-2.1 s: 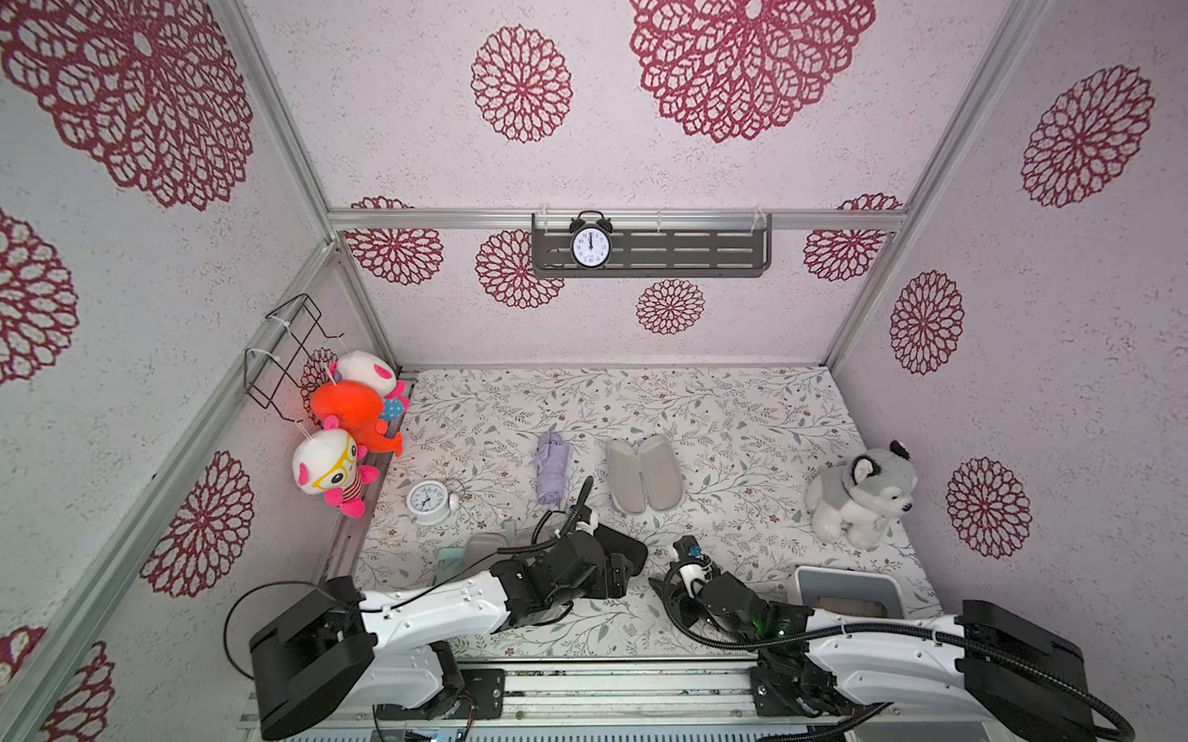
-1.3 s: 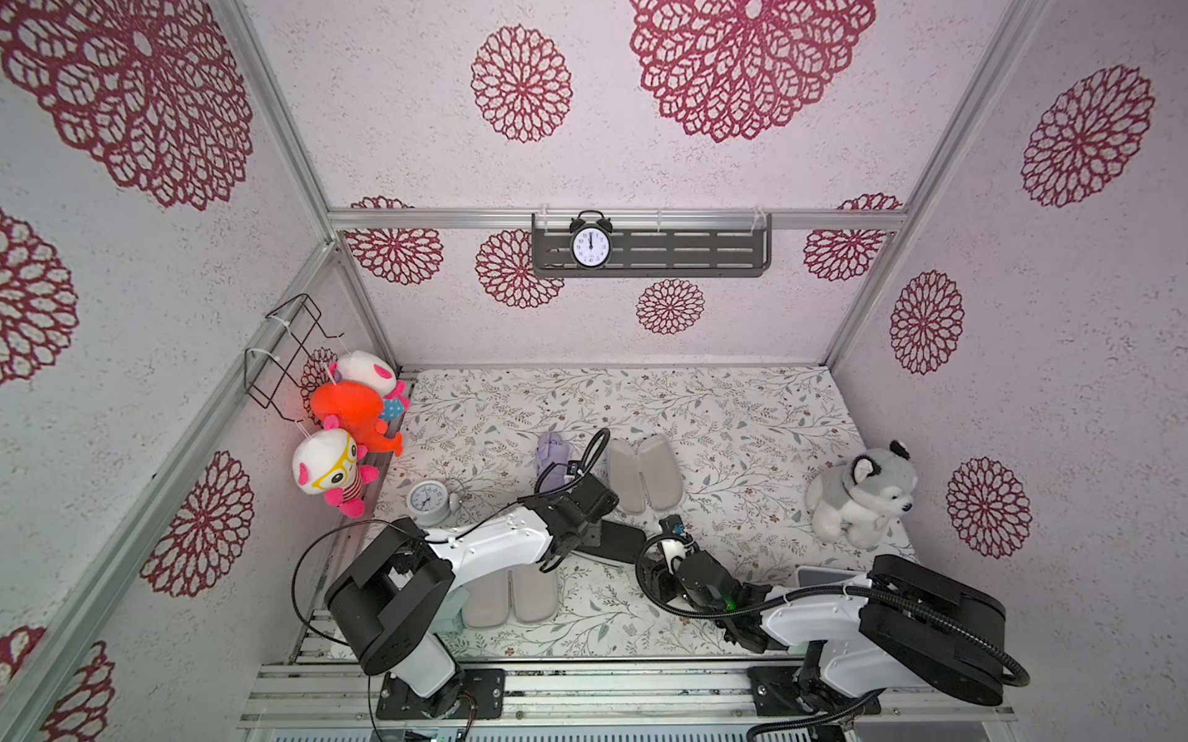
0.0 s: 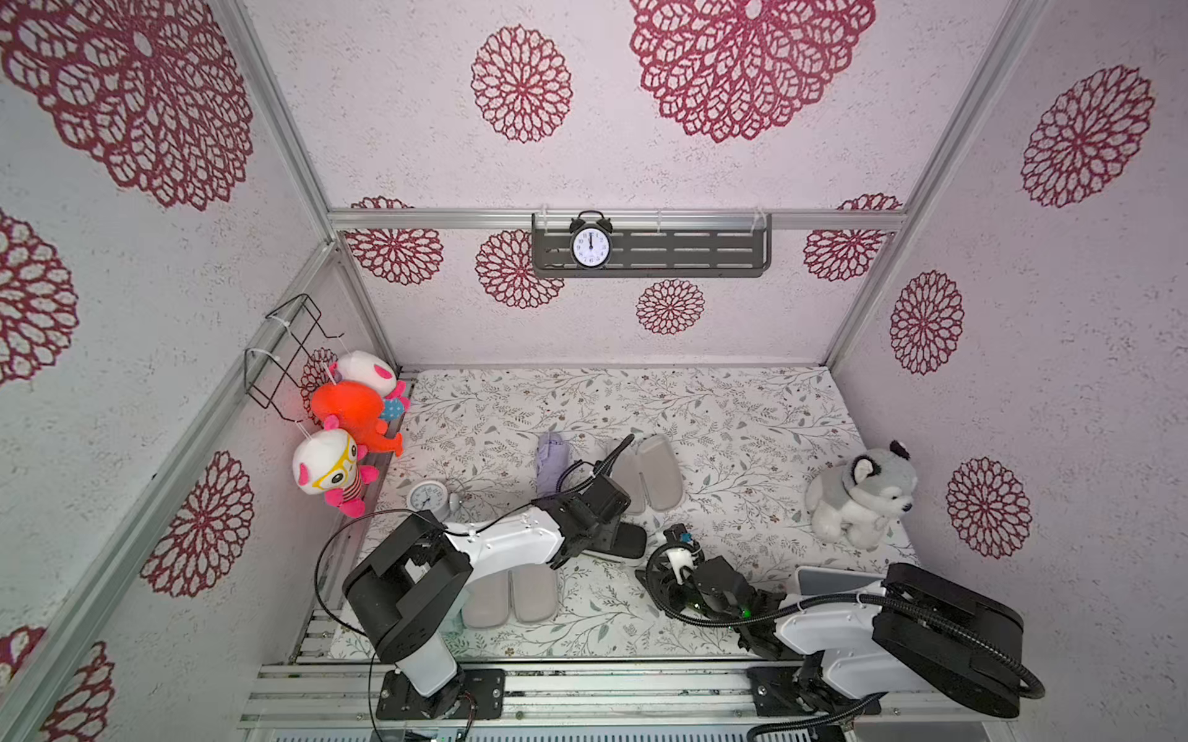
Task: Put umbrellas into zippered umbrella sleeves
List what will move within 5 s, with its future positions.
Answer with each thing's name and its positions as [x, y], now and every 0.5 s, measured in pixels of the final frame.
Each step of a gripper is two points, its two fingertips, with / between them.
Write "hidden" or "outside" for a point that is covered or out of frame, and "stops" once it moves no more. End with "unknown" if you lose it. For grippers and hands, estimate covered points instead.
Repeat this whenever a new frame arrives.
black zippered umbrella sleeve: [605, 538] [607, 539] [614, 546] [633, 570] [633, 573] [633, 570] stops
robot's left gripper: [580, 513]/[608, 521] [594, 521]/[620, 527] [603, 524]/[625, 529] [613, 550]/[644, 558] [610, 551]/[644, 561] [612, 547]/[645, 556] stops
robot's right gripper: [636, 575]/[653, 563] [636, 573]/[654, 561] [640, 561]/[659, 551] [668, 547]/[688, 538] [671, 572]/[688, 561] [661, 570]/[673, 559] [661, 567]/[666, 562] [661, 567]/[662, 566] [655, 581]/[656, 579] [672, 558]/[684, 550] [663, 568]/[675, 558]

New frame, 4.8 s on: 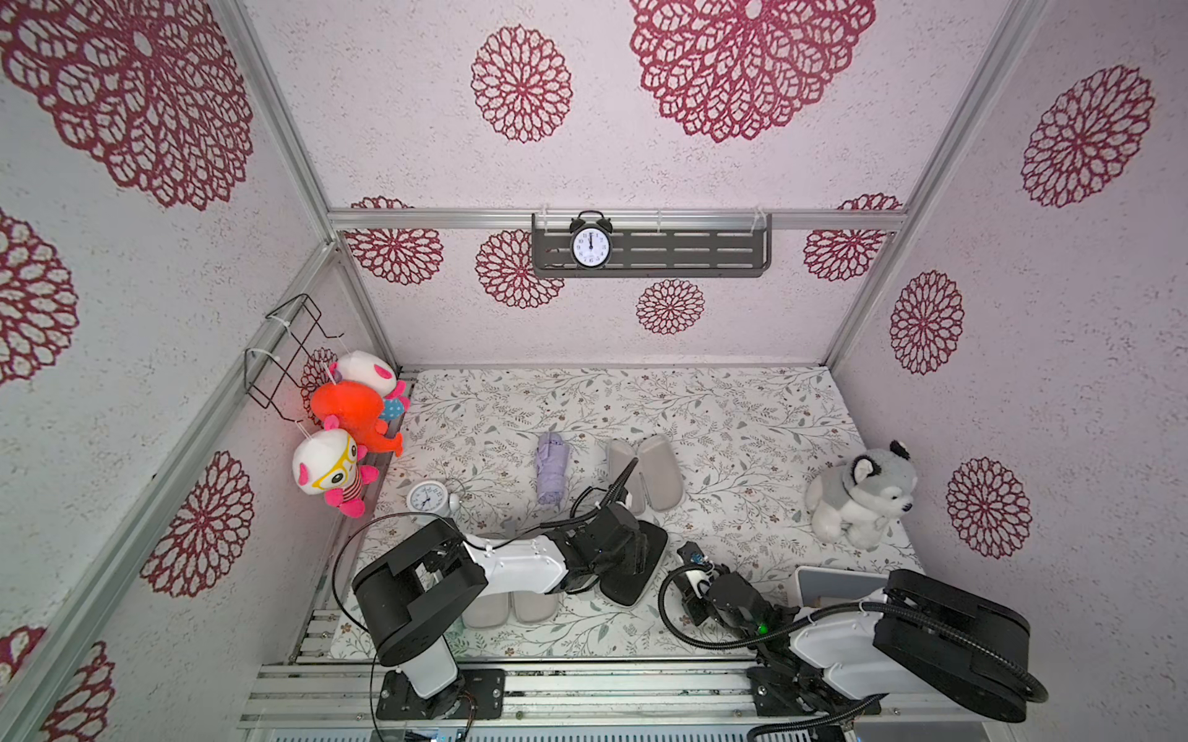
robot's right gripper: [671, 575]/[683, 565] [662, 561]/[673, 551] [668, 556]/[672, 552] [670, 557]/[671, 556] [672, 553]/[682, 545] [663, 560]/[679, 547] [659, 555]/[671, 544] [653, 556]/[659, 548] [655, 553]/[667, 542] [657, 546]/[664, 540] [660, 542]/[663, 540]

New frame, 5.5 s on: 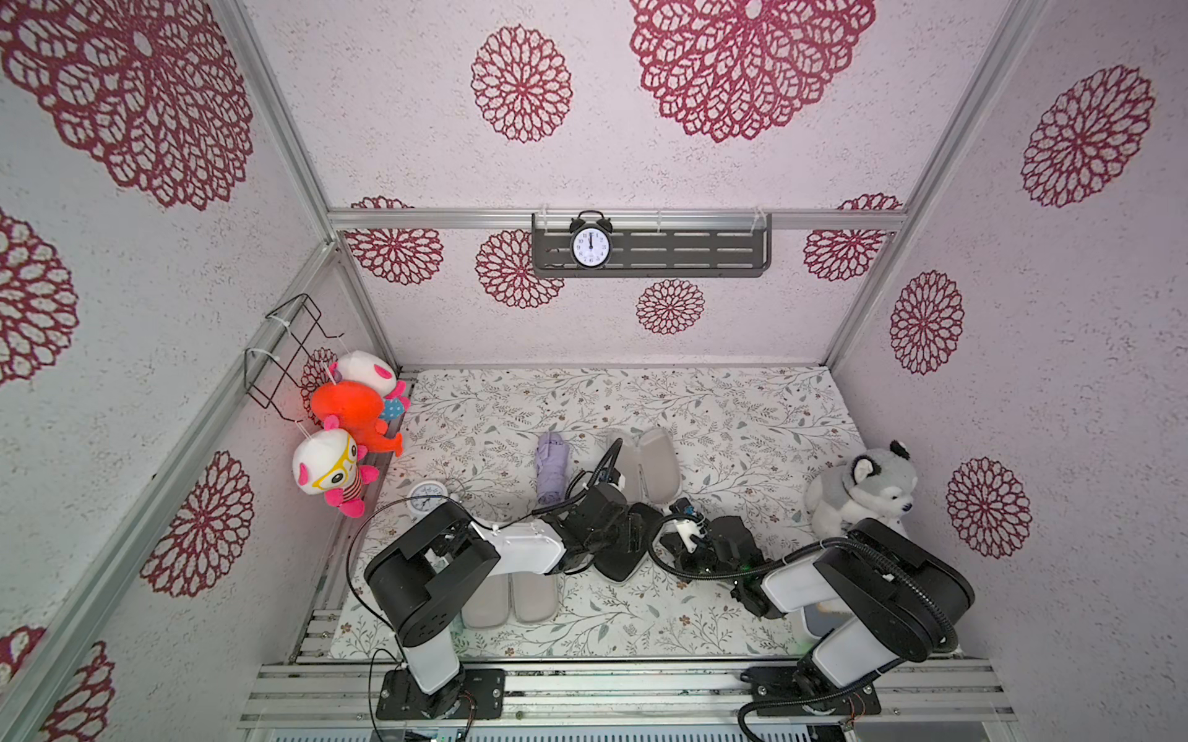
robot's left gripper: [616, 525]/[644, 529] [614, 526]/[642, 529] [614, 526]/[642, 529] [612, 527]/[640, 529] [610, 526]/[637, 528] [596, 534]/[629, 534] [593, 549]/[627, 551] [603, 556]/[629, 558] [611, 554]/[635, 555] [611, 555]/[634, 555] [589, 559]/[625, 558]
robot's right gripper: [661, 541]/[662, 540] [659, 544]/[660, 543] [652, 553]/[653, 552] [637, 568]/[638, 567] [622, 585]/[623, 584] [612, 596]/[613, 594] [639, 590]/[640, 589] [640, 593]/[641, 592] [637, 607]/[638, 605] [618, 615]/[619, 613] [637, 612]/[638, 611]

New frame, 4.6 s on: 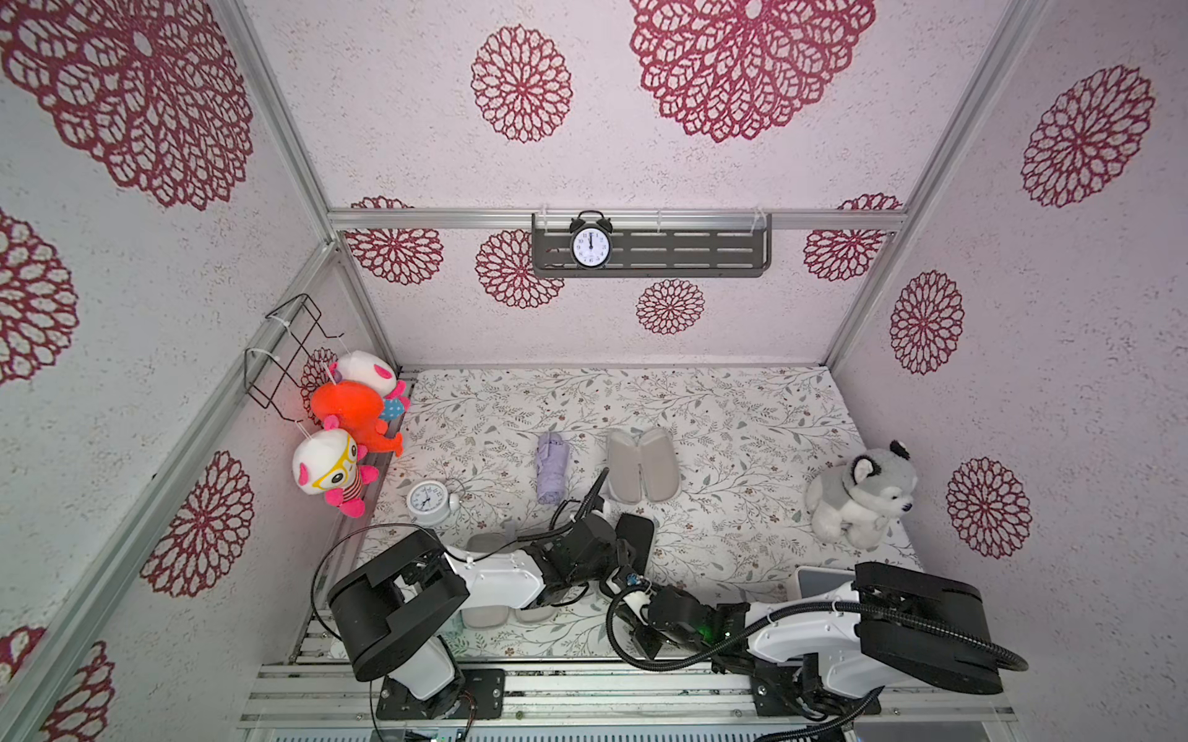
robot's left gripper: [609, 555]/[632, 555] [582, 553]/[620, 552] [607, 516]/[637, 524] [619, 518]/[642, 523] [616, 519]/[639, 521] [586, 544]/[621, 547] [593, 503]/[627, 512] [601, 511]/[628, 517] [601, 513]/[624, 516] [600, 512]/[622, 514] [592, 522]/[616, 524]
robot's right gripper: [617, 614]/[618, 613] [645, 607]/[646, 606] [661, 584]/[662, 583] [652, 589]/[653, 588] [647, 589]/[648, 588] [664, 579]/[666, 578] [668, 578]/[670, 577] [668, 583]/[669, 582] [656, 592]/[658, 591] [647, 595]/[648, 594] [659, 586]/[660, 585]

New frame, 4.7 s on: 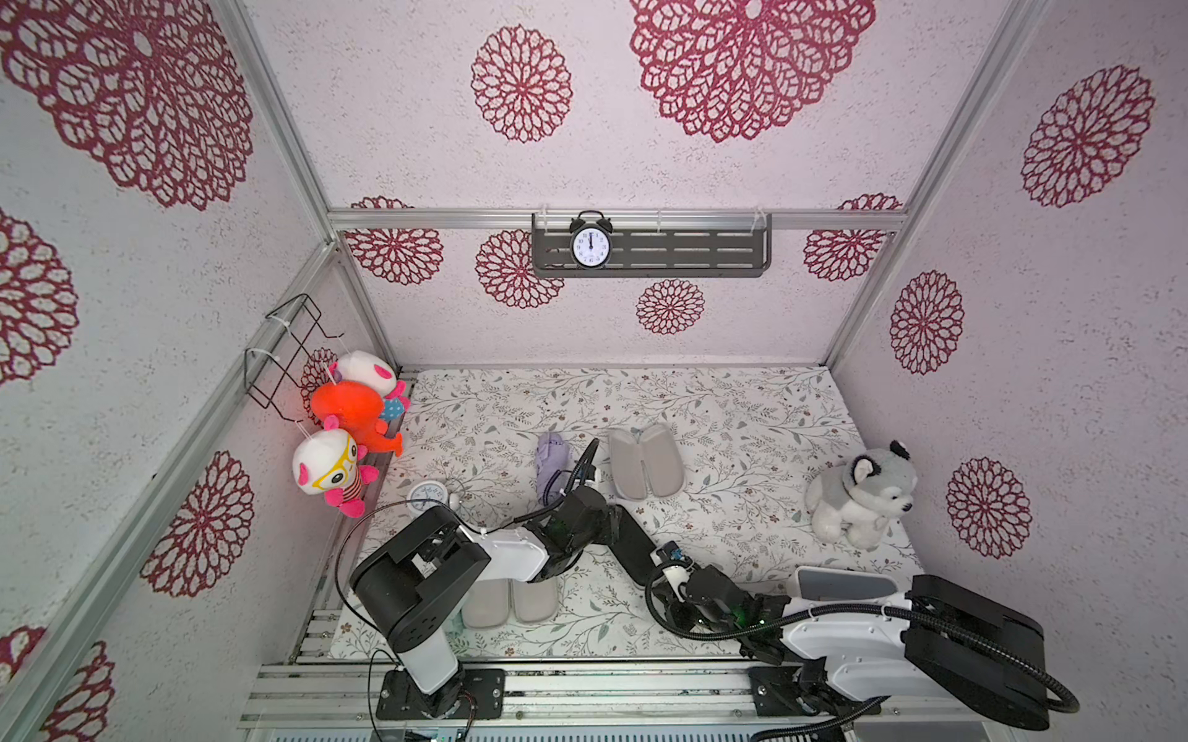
robot's left gripper: [599, 516]/[620, 517] [593, 523]/[613, 523] [597, 524]/[616, 524] [597, 522]/[614, 522] [600, 524]/[617, 523] [597, 528]/[611, 527] [592, 530]/[606, 528] [595, 580]/[614, 581] [567, 571]/[603, 574] [489, 545]/[530, 532] [436, 592]/[469, 564]
robot's right gripper: [655, 591]/[656, 590] [660, 586]/[661, 585] [658, 592]/[660, 591] [647, 597]/[649, 595] [642, 600]/[643, 599] [638, 597]/[639, 596] [641, 594]/[644, 592] [671, 591]/[684, 582] [658, 584]/[697, 560] [605, 538]/[640, 509] [573, 563]/[597, 527]

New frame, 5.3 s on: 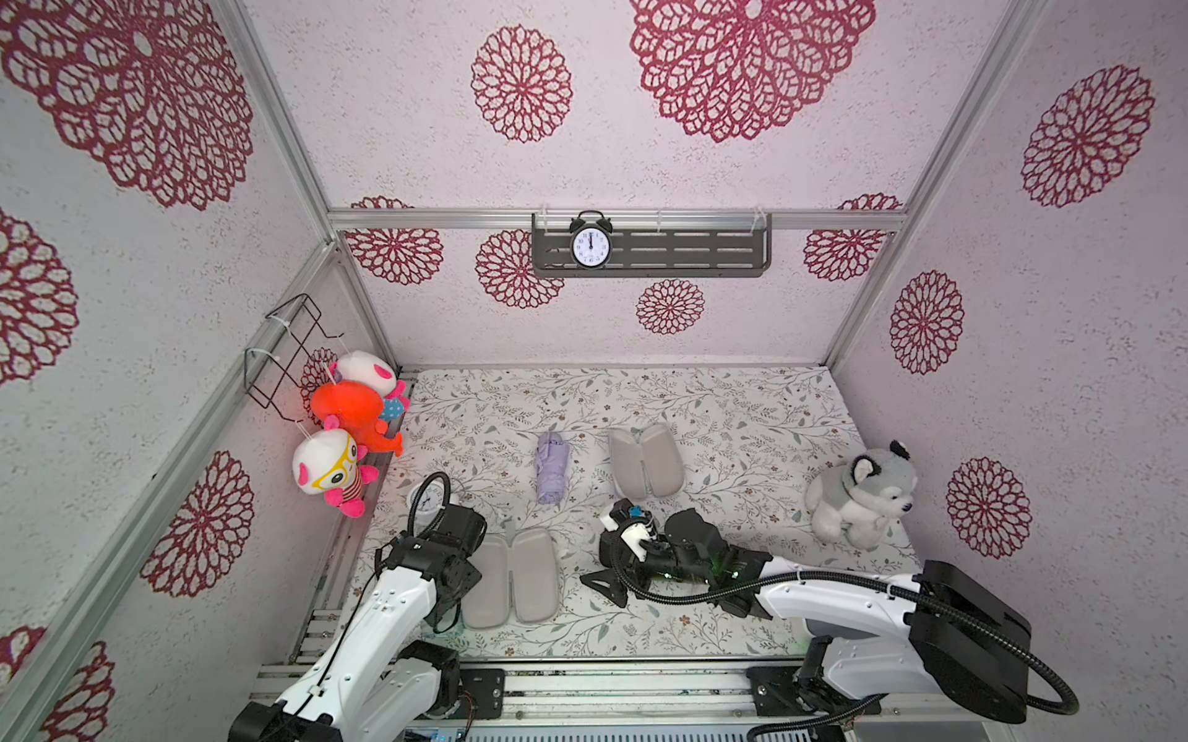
mint green folded umbrella: [445, 592] [445, 592] [445, 592] [445, 592] [445, 592] [445, 592] [453, 564] [451, 568] [453, 568] [460, 562] [472, 540]
robot's left gripper: [433, 607]/[460, 581] [441, 603]/[467, 580] [441, 601]/[472, 578] [443, 584]/[472, 560] [440, 584]/[472, 560] [443, 578]/[459, 568] [448, 546]/[475, 528] [435, 574]/[471, 548] [439, 578]/[475, 553] [446, 564]/[467, 549] [451, 532]/[478, 516]

